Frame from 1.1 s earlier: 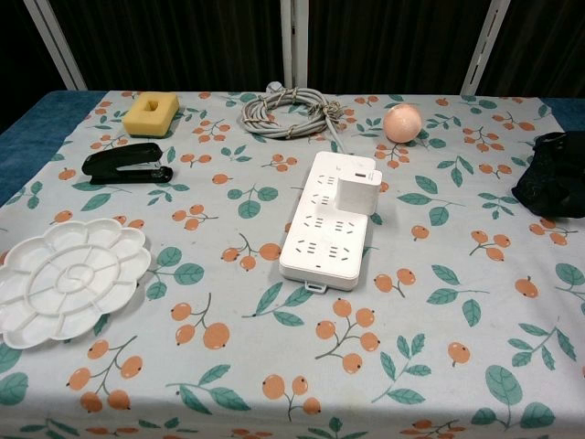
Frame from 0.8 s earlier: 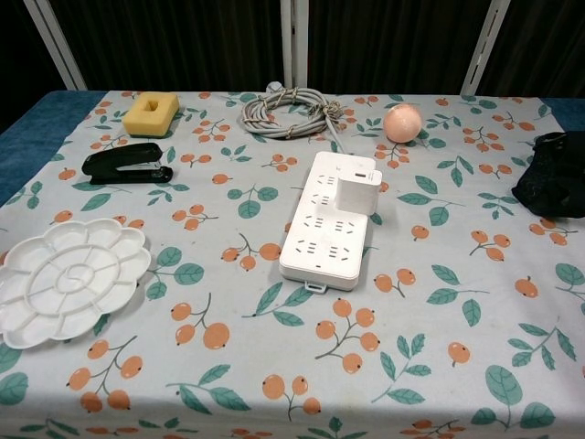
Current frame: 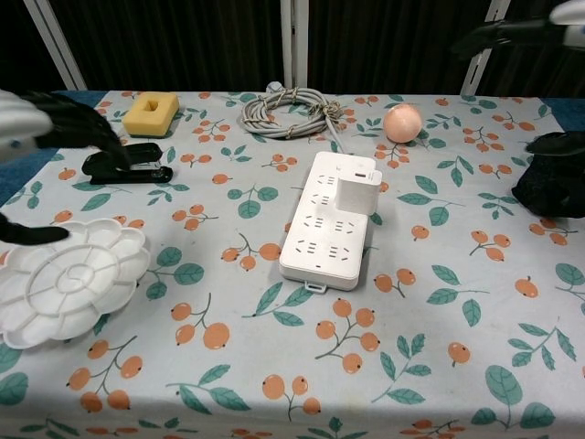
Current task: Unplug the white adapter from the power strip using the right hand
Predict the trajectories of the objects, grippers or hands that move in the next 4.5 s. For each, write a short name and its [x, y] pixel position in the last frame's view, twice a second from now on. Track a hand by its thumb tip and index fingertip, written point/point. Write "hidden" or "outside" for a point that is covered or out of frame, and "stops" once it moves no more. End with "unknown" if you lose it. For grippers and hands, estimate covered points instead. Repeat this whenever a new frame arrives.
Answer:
white adapter: [358, 190] [358, 190] [358, 190] [358, 190] [361, 191] [371, 190] [398, 184] [434, 175] [462, 192] [470, 198]
left robot hand: [68, 233]/[127, 166] [228, 279]/[297, 222] [254, 299]/[320, 243] [264, 301]/[328, 244] [268, 303]/[330, 245] [266, 299]/[327, 242] [260, 284]/[322, 223] [252, 258]/[314, 193] [111, 167]/[154, 89] outside
right robot hand: [527, 148]/[452, 50] [399, 180]/[319, 112] [367, 203]/[302, 154] [364, 207]/[310, 166] [362, 207]/[336, 193] [373, 202]/[348, 189] [398, 191]/[376, 181] [430, 177]/[412, 172] [470, 165]/[437, 121] outside

